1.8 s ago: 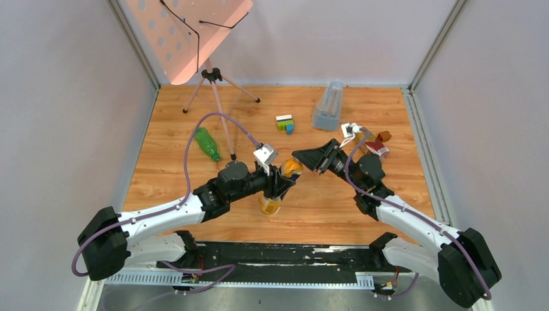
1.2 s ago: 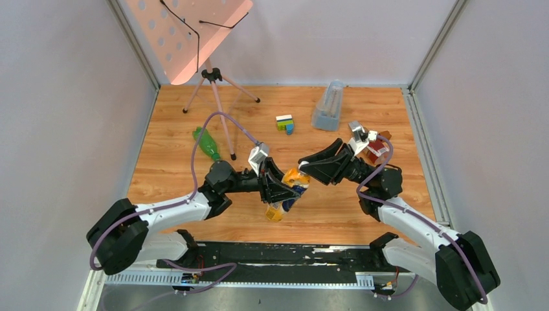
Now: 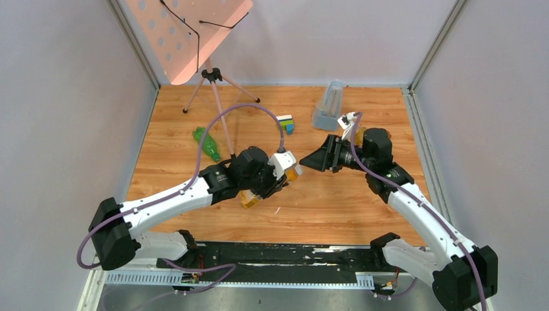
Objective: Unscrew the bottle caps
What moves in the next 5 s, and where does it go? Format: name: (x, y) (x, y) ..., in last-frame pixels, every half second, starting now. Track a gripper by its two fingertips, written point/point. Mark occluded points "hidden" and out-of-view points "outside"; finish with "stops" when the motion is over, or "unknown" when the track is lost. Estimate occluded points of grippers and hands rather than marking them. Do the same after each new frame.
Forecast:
white bottle cap: (298, 170) (294, 177) (293, 179) (294, 183) (294, 186) hidden hidden (290, 154) hidden hidden (288, 152)
robot's left gripper: (276, 180)/(280, 187) (267, 184)/(270, 192) (271, 183)/(274, 191) (271, 186)/(273, 194) (275, 192)/(276, 201) (277, 181)/(281, 188) (281, 173)/(288, 178) stops
robot's right gripper: (300, 161)/(308, 161) (294, 172)/(300, 175) (293, 175)/(294, 177) (292, 181)/(294, 181) (295, 191)/(297, 185) (292, 167)/(300, 163) (287, 155)/(296, 158) (286, 143)/(294, 146) stops

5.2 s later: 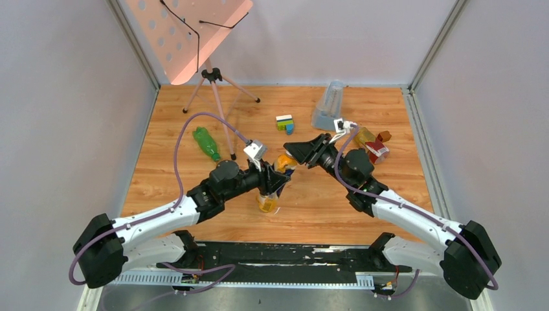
orange juice bottle with blue label: (277, 183) (279, 179) (280, 169) (280, 174) (280, 177) (280, 177) (280, 177) (280, 177) (283, 183) (285, 185) (285, 189)
white bottle cap: (288, 152) (291, 147) (291, 135) (294, 139) (292, 144) hidden hidden hidden hidden hidden (300, 158)
robot's left gripper: (284, 171)/(289, 175) (293, 172)/(293, 177) (292, 161)/(294, 166) (282, 161)/(289, 165) (283, 164)/(290, 169) (283, 164)/(291, 169) (284, 164)/(291, 169) (284, 164)/(291, 169) (288, 172)/(294, 177) (297, 173)/(300, 178) (299, 183)/(298, 189)
robot's right gripper: (285, 144)/(289, 144) (291, 150)/(292, 145) (292, 155)/(296, 146) (292, 144)/(301, 139) (290, 138)/(299, 140) (285, 138)/(292, 140) (285, 137)/(292, 139) (286, 137)/(291, 138) (289, 147)/(292, 147) (293, 150)/(294, 146) (293, 164)/(291, 156)

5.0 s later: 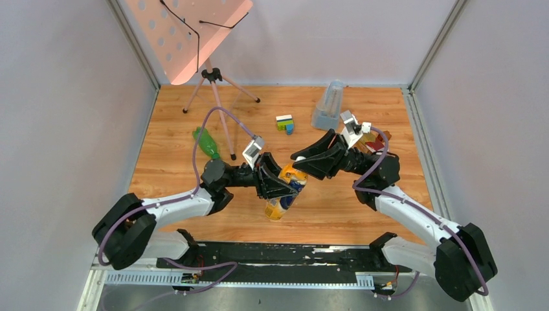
orange juice bottle with blue label: (286, 191) (274, 170) (256, 185) (257, 187) (258, 191) (258, 193) (258, 197) (259, 204) (261, 204) (258, 194) (256, 191)
white bottle cap: (300, 160) (293, 142) (287, 170) (289, 176) (290, 181) (291, 184) (291, 189) (293, 198) (295, 197) (290, 183) (287, 178)
robot's left gripper: (299, 183)/(298, 189) (284, 161)/(288, 166) (266, 179)/(269, 187) (268, 182)/(270, 190) (267, 184)/(270, 192) (270, 189)/(272, 197) (273, 195)/(274, 203) (273, 206)/(273, 214) (274, 205)/(274, 213) (270, 190)/(272, 198) (262, 179)/(265, 188)
robot's right gripper: (293, 164)/(291, 156) (299, 149)/(307, 140) (296, 165)/(303, 166) (290, 173)/(295, 176) (289, 177)/(290, 177) (290, 183)/(292, 181) (292, 189)/(293, 184) (294, 204)/(293, 195) (295, 207)/(294, 189) (297, 209)/(298, 180) (293, 163)/(309, 156)

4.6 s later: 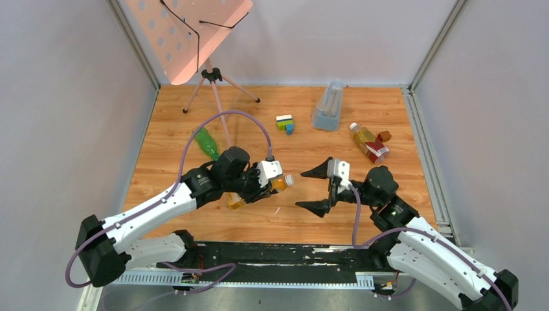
orange juice bottle with blue label: (257, 192) (255, 190) (253, 189) (253, 189) (257, 195) (260, 204) (256, 199) (253, 193) (252, 191) (252, 192) (252, 198)
white bottle cap: (289, 180) (287, 178) (285, 177) (284, 176) (288, 185) (293, 199) (288, 190) (285, 181) (284, 179) (283, 180) (284, 187)
robot's left gripper: (267, 188)/(270, 196) (263, 180)/(266, 188) (264, 181)/(267, 189) (263, 181)/(267, 189) (271, 189)/(273, 197) (273, 202)/(273, 211) (269, 193)/(270, 202) (263, 184)/(266, 193) (262, 183)/(265, 191) (262, 183)/(265, 192) (264, 192)/(266, 200)
robot's right gripper: (295, 202)/(300, 175) (292, 161)/(308, 158) (284, 171)/(291, 173) (283, 175)/(286, 176) (290, 186)/(291, 181) (295, 207)/(293, 188) (296, 204)/(297, 177) (287, 170)/(293, 168) (283, 173)/(287, 174) (283, 176)/(286, 177) (285, 188)/(286, 184)

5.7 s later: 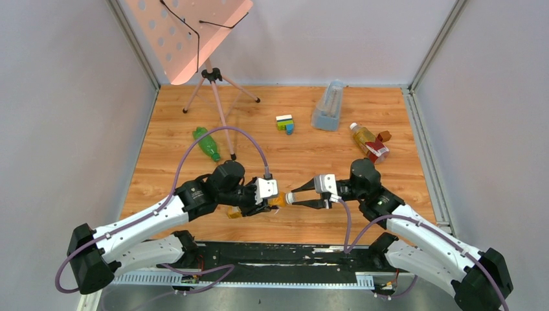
orange juice bottle with blue label: (256, 204) (256, 199) (255, 194) (254, 191) (257, 196) (260, 202) stops
white bottle cap: (289, 198) (288, 190) (286, 183) (285, 179) (287, 186) (291, 194) (294, 197) (294, 193) stops
robot's left gripper: (270, 202)/(271, 210) (272, 202)/(273, 210) (266, 185)/(268, 194) (264, 182)/(267, 190) (265, 182)/(268, 191) (272, 198)/(274, 206) (275, 204)/(276, 213) (274, 194)/(276, 203) stops
robot's right gripper: (292, 202)/(291, 192) (295, 203)/(295, 184) (288, 183)/(298, 167) (284, 176)/(292, 177) (284, 178)/(288, 179) (292, 198)/(291, 189) (297, 206)/(294, 192) (298, 203)/(299, 179) (292, 174)/(303, 169) (289, 182)/(297, 185) (287, 188)/(290, 188)

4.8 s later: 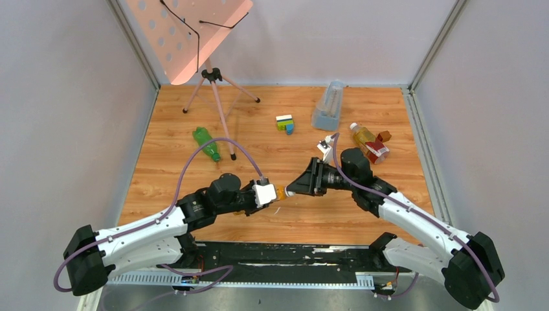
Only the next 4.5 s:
orange juice bottle with blue label: (258, 200) (260, 203) (263, 207) (266, 202) (258, 191) (252, 187) (245, 183) stops
white bottle cap: (289, 191) (290, 193) (294, 199) (298, 195) (304, 198) (305, 189) (306, 184) stops
robot's left gripper: (270, 193)/(272, 202) (273, 197)/(274, 205) (275, 208)/(276, 215) (276, 199)/(277, 207) (267, 185)/(270, 192) (257, 178)/(262, 185) (249, 172)/(255, 178) stops
robot's right gripper: (287, 188)/(291, 189) (289, 196)/(291, 191) (293, 204)/(292, 195) (296, 207)/(294, 186) (299, 164)/(314, 159) (306, 172)/(321, 176) (296, 180)/(312, 182) (300, 180)/(312, 180) (297, 169)/(304, 169) (299, 175)/(316, 175)

